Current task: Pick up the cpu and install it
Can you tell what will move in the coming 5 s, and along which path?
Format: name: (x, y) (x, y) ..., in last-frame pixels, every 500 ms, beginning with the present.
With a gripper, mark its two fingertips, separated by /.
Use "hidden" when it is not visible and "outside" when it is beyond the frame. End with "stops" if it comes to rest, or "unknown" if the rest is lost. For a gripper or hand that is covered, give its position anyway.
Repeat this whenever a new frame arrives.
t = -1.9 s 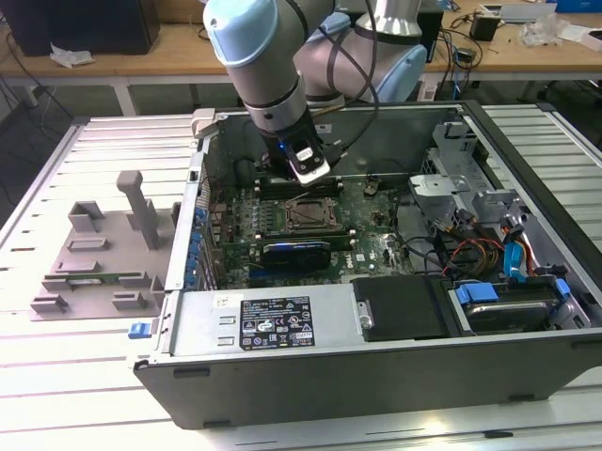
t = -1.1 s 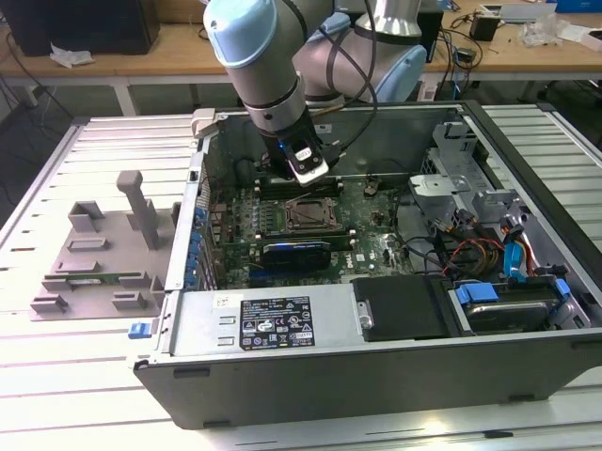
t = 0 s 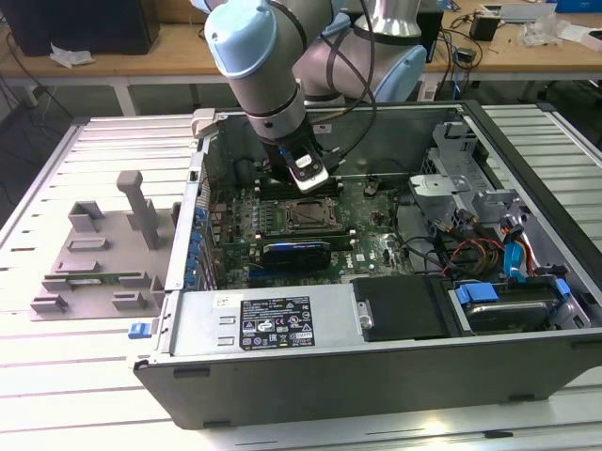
gripper: (313, 194)/(313, 194) (314, 196)/(313, 196) (314, 197)/(314, 197) (318, 197)/(318, 197) (319, 197)/(319, 197) (320, 198)/(320, 198) (320, 198)/(320, 198) (321, 197)/(320, 197) (321, 188)/(321, 188) (322, 186)/(322, 186) (323, 194)/(323, 194)

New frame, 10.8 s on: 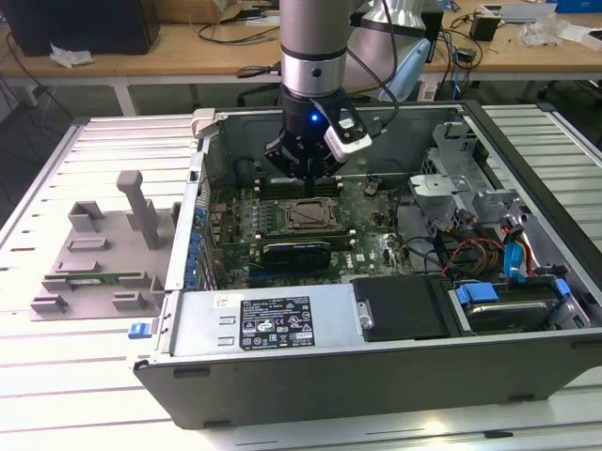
gripper: (309, 196)/(309, 196) (310, 199)/(309, 199) (310, 201)/(310, 201) (310, 205)/(310, 205) (311, 210)/(310, 210) (311, 214)/(310, 214) (311, 214)/(310, 215) (308, 218)/(308, 218) (305, 219)/(305, 219) (302, 221)/(302, 221) (301, 222)/(301, 222)

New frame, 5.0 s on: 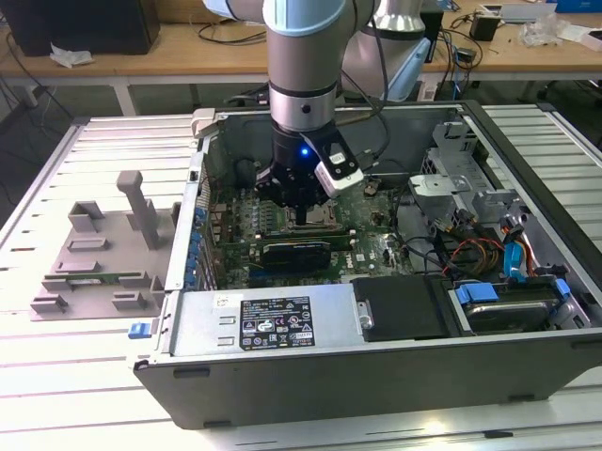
gripper: (301, 222)/(301, 222) (299, 223)/(298, 223) (295, 225)/(295, 225) (293, 227)/(293, 227) (292, 225)/(292, 225) (292, 227)/(291, 227) (291, 229)/(291, 229) (289, 230)/(288, 230) (287, 229)/(287, 229) stops

